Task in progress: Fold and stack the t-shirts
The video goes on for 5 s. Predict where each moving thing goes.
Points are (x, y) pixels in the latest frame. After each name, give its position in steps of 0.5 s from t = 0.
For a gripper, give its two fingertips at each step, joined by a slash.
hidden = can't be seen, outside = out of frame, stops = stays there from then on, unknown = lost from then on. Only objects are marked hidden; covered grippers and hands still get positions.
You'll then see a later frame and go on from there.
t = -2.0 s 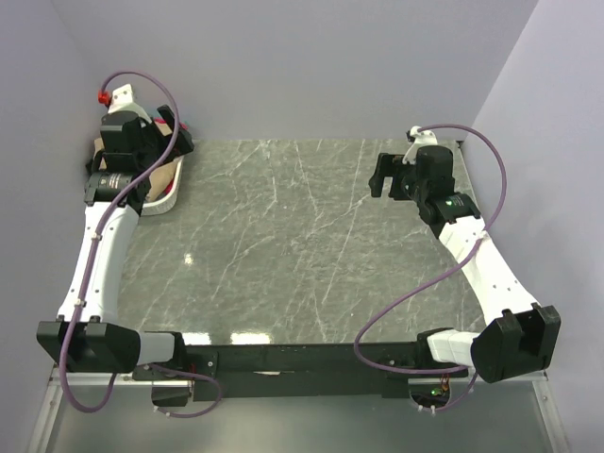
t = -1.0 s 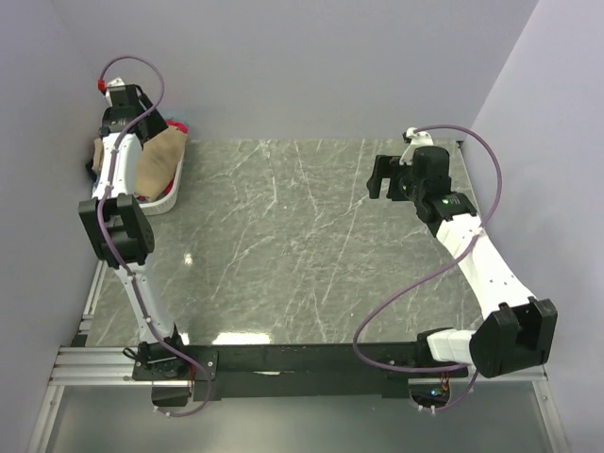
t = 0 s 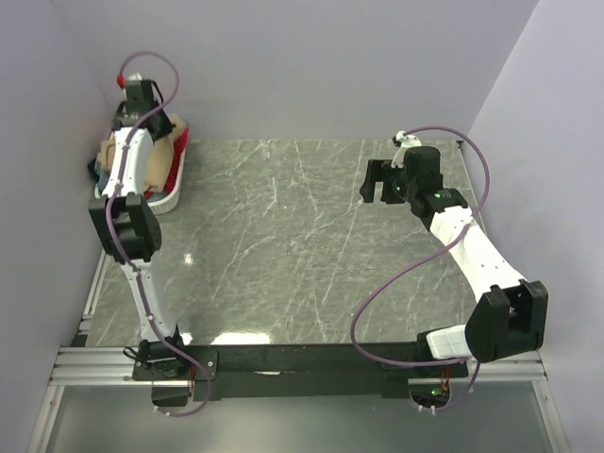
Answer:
tan t-shirt: (142, 155) (243, 174) (306, 228) (310, 254) (310, 254) (309, 253) (315, 241) (353, 205) (404, 203) (360, 240) (336, 235)
robot's left gripper: (167, 130)/(167, 130) (227, 86)/(227, 86) (276, 242)/(300, 245) (246, 211)/(277, 211) (251, 226)/(279, 225) (253, 229)/(279, 229) (246, 223)/(264, 221) (237, 215)/(253, 212) (239, 215)/(252, 213) (238, 213)/(249, 211) (237, 211)/(245, 209)
robot's right gripper: (361, 190)/(390, 189) (362, 188)/(391, 188) (382, 173)/(414, 174) (352, 225)/(376, 229) (348, 252)/(365, 257) (350, 261)/(350, 261) (333, 178)/(333, 178) (397, 126)/(397, 126) (467, 75)/(467, 75) (299, 174)/(299, 174) (356, 137)/(356, 137)

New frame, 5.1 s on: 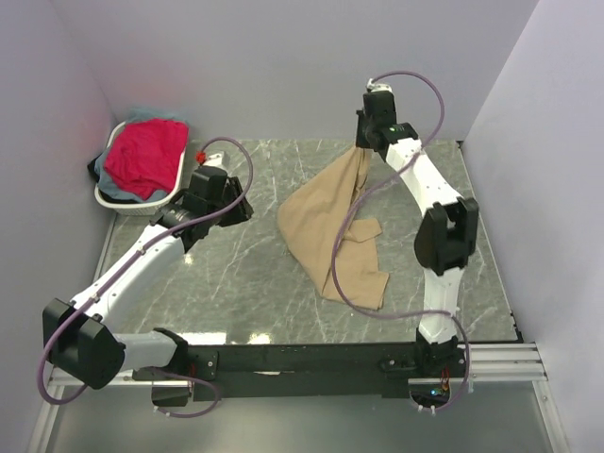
robot's left gripper: (242, 213)/(252, 210) (301, 267)/(308, 269) (354, 255)/(365, 257) (353, 258)/(363, 260) (353, 264)/(365, 266) (360, 266)/(360, 266) (356, 265)/(369, 268) (366, 269)/(366, 269) (350, 266)/(350, 266) (288, 247)/(295, 248) (322, 269)/(339, 274)
robot's right gripper: (364, 140)/(364, 140) (395, 149)/(395, 149) (397, 158)/(397, 158) (398, 155)/(398, 155) (398, 156)/(398, 156) (397, 158)/(397, 158) (396, 158)/(396, 158) (396, 158)/(396, 158) (399, 158)/(399, 158) (409, 165)/(409, 165) (406, 167)/(406, 167)

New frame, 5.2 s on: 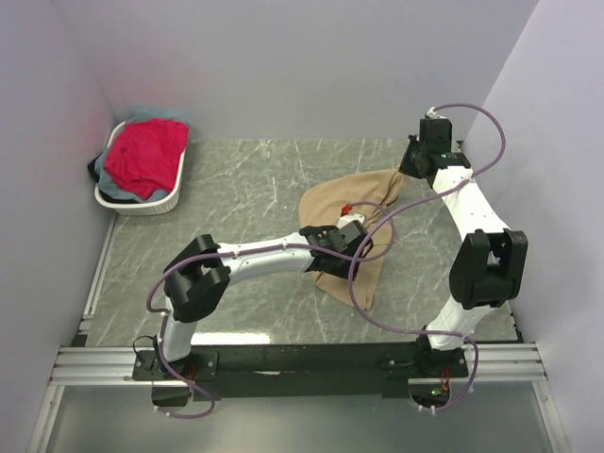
tan t-shirt: (347, 232) (347, 232) (351, 226) (324, 244) (316, 249) (325, 246) (317, 253) (326, 272) (326, 263) (324, 243) (323, 230)
robot's left gripper: (334, 268)/(351, 274) (348, 271)/(358, 275) (322, 263)/(322, 263) (224, 231)/(224, 231) (185, 219)/(187, 218) (193, 216)/(193, 216) (137, 212)/(137, 212) (219, 222)/(219, 222) (224, 208)/(224, 208) (224, 191)/(224, 191) (197, 174)/(223, 173)
robot's right gripper: (405, 169)/(405, 169) (403, 170)/(403, 170) (407, 171)/(407, 171) (432, 173)/(432, 173) (449, 185)/(449, 185) (464, 187)/(464, 187) (485, 191)/(485, 191) (431, 204)/(431, 204) (419, 187)/(419, 187) (403, 159)/(403, 159) (407, 143)/(427, 153)

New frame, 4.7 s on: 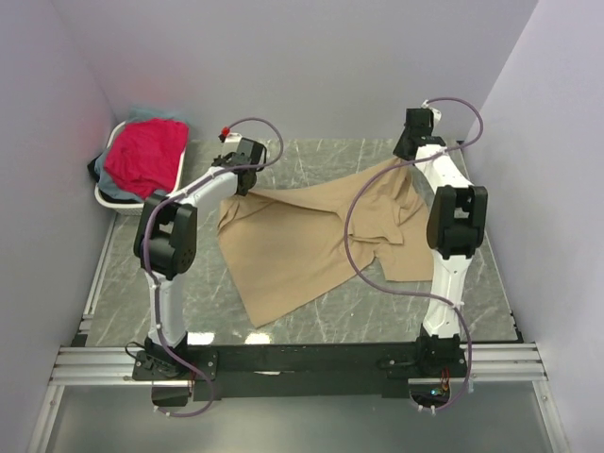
tan t-shirt: (323, 236) (324, 228) (324, 226) (324, 226) (324, 226) (321, 229) (305, 244) (294, 257) stops
robot's left gripper: (220, 185)/(220, 185) (192, 169)/(220, 167) (253, 201)/(284, 200) (256, 249)/(284, 248) (255, 255)/(281, 254) (260, 254)/(260, 254) (226, 259)/(226, 259) (195, 259)/(219, 264) (216, 239)/(245, 241) (239, 232)/(267, 234) (239, 234)/(267, 236)
robot's right gripper: (403, 154)/(403, 154) (411, 146)/(434, 158) (409, 175)/(432, 187) (407, 221)/(429, 232) (411, 242)/(433, 252) (413, 247)/(413, 247) (382, 267)/(382, 267) (371, 287)/(386, 295) (378, 240)/(397, 250) (376, 217)/(389, 226) (378, 221)/(384, 225)

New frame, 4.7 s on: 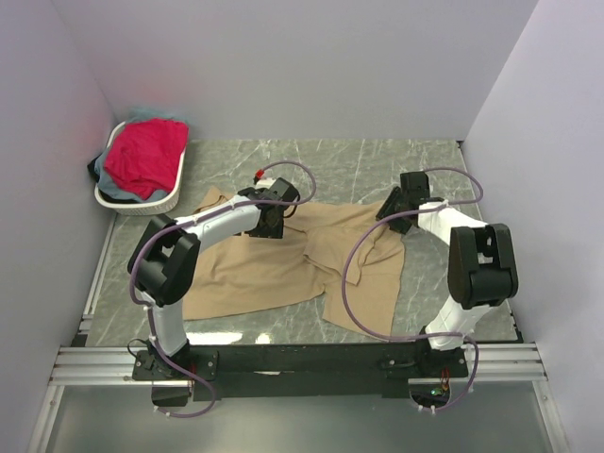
robot's left gripper: (239, 233)/(267, 235) (237, 238)/(264, 240) (231, 243)/(258, 245) (225, 239)/(253, 238) (218, 238)/(247, 236) (225, 205)/(251, 199) (216, 192)/(238, 186) (213, 193)/(232, 189) (210, 191)/(228, 188) (214, 194)/(226, 192) (219, 191)/(219, 191)
robot's right gripper: (378, 219)/(390, 227) (380, 222)/(380, 222) (392, 185)/(392, 185) (394, 181)/(394, 182) (388, 177)/(400, 185) (351, 183)/(363, 189) (342, 203)/(353, 208) (341, 204)/(352, 208) (340, 207)/(352, 211) stops

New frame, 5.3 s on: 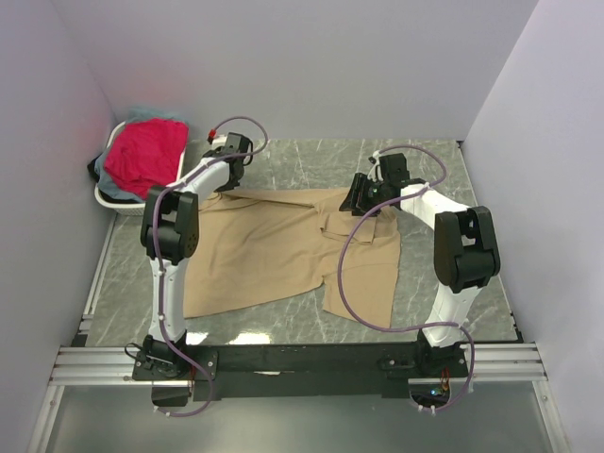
robot's left gripper: (217, 190)/(218, 190) (217, 189)/(217, 189) (214, 189)/(220, 188) (213, 193)/(221, 192) (217, 194)/(217, 194) (197, 185)/(197, 185) (179, 214)/(179, 214) (190, 234)/(190, 234) stops
robot's right gripper: (340, 209)/(351, 213) (340, 209)/(351, 214) (340, 210)/(351, 214) (340, 213)/(351, 217) (340, 213)/(351, 217) (338, 214)/(349, 218) (332, 212)/(343, 216) (322, 217)/(332, 221) (297, 208)/(307, 214) (298, 205)/(308, 210) (297, 203)/(305, 207)

